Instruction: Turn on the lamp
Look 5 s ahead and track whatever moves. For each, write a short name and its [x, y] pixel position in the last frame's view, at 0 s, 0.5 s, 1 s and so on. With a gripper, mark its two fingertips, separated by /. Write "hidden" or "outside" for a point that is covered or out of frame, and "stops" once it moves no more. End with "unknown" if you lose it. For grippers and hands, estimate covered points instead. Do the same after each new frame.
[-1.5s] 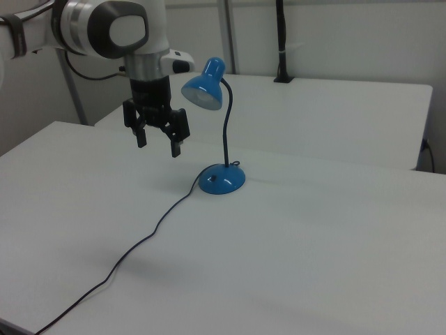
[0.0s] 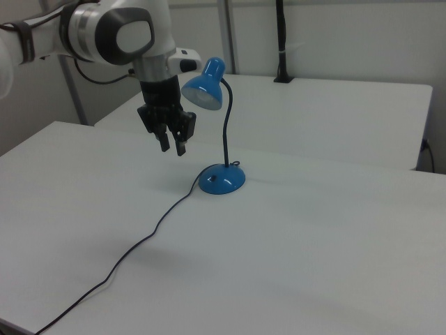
gripper: [183, 154]/[167, 150] [193, 154]/[191, 153] [200, 164]/[199, 163] [208, 169]/[207, 168] [210, 173]/[209, 173] [211, 176]/[210, 176] [212, 176]/[211, 175] [215, 168]/[215, 168] [215, 170]/[215, 170] stops

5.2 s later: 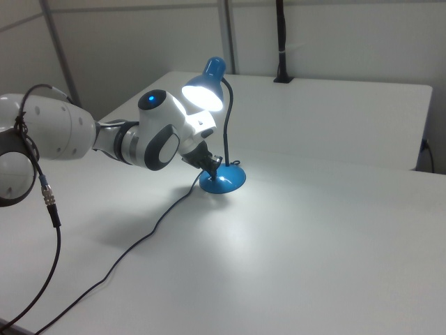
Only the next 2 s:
gripper: [215, 174]/[215, 174] [215, 173]/[215, 173] [193, 168]/[192, 168] [165, 169]/[148, 164] [176, 163]/[145, 156]

